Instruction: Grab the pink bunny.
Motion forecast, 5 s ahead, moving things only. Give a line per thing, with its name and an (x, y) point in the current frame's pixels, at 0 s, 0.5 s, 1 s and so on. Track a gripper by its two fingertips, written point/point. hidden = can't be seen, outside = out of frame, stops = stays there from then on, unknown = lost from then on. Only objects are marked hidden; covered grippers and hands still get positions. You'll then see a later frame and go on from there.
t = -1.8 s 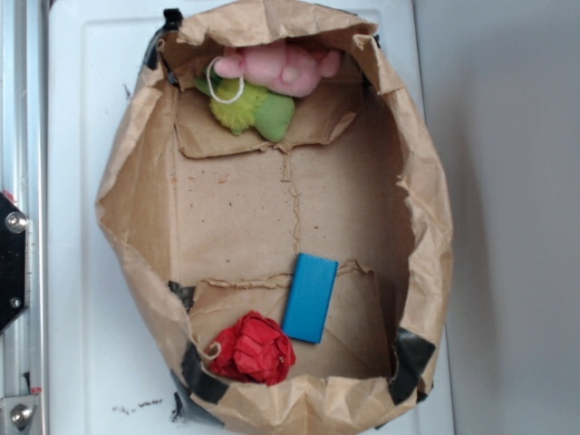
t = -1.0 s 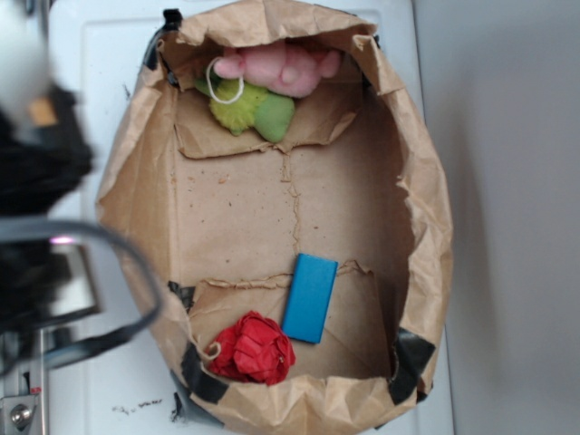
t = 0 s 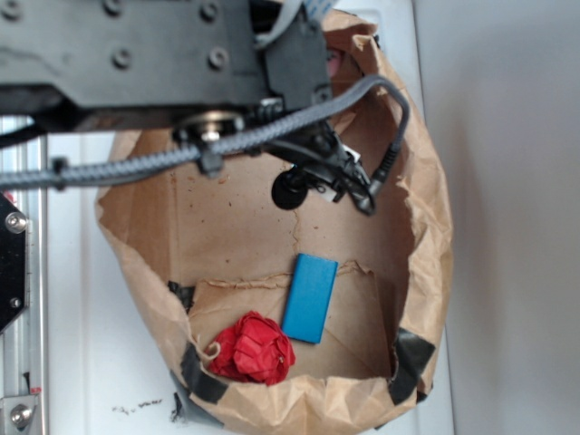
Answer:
black robot gripper: (332, 172)/(286, 123) (326, 171)/(289, 117) (314, 161)/(279, 109) (298, 171)/(273, 110) (287, 180)/(271, 111) (286, 190)/(280, 110) (308, 174)/(301, 94) (319, 160)/(313, 83) (318, 152)/(314, 79) (316, 147)/(313, 79) (314, 145)/(311, 82)

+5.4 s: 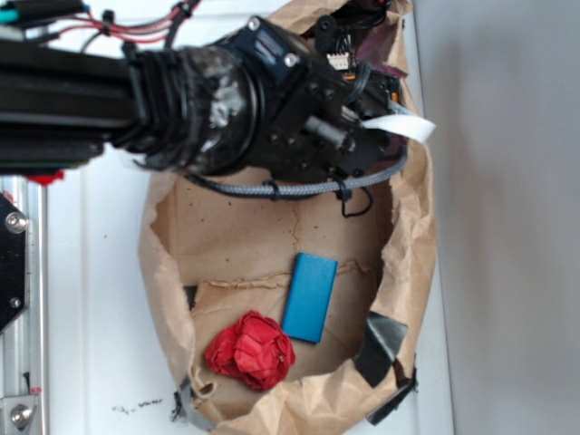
black robot gripper: (312, 143)/(310, 83) (308, 131)/(308, 97) (303, 127)/(303, 108) (296, 136)/(294, 116) (298, 135)/(295, 108) (306, 138)/(301, 90) (304, 153)/(301, 80) (302, 149)/(303, 78) (297, 150)/(303, 83) (297, 146)/(303, 95) (298, 129)/(301, 111)

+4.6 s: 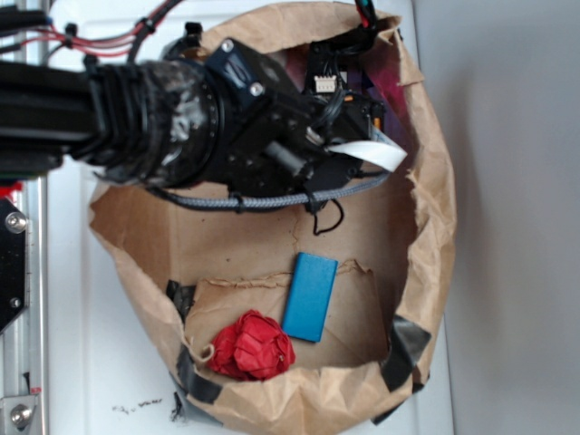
green plush toy: hidden hidden (236, 119) (236, 119) (236, 119) hidden (236, 119) (236, 119) (232, 120) (217, 129) (202, 145)
black robot gripper: (297, 145)/(303, 98) (297, 131)/(300, 109) (291, 144)/(293, 98) (288, 146)/(294, 80) (288, 140)/(299, 63) (291, 130)/(304, 59) (292, 126)/(304, 57) (293, 118)/(304, 58) (294, 102)/(302, 64) (278, 99)/(285, 75) (266, 106)/(271, 82)

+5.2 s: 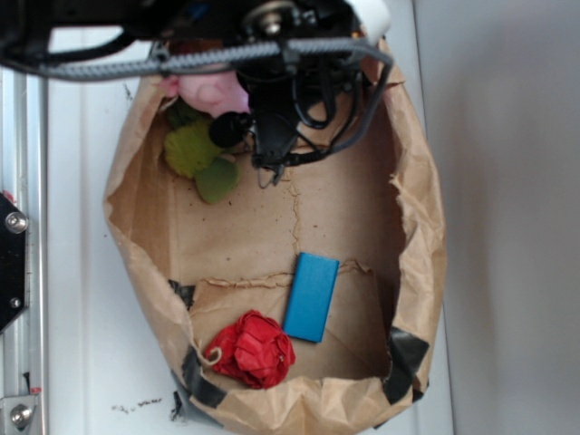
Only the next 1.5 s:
pink plush bunny: (227, 91) (233, 126) (240, 161) (245, 188)
black robot gripper: (269, 107)/(273, 82) (284, 143)/(285, 115) (298, 178)/(298, 149) (310, 207)/(308, 176)

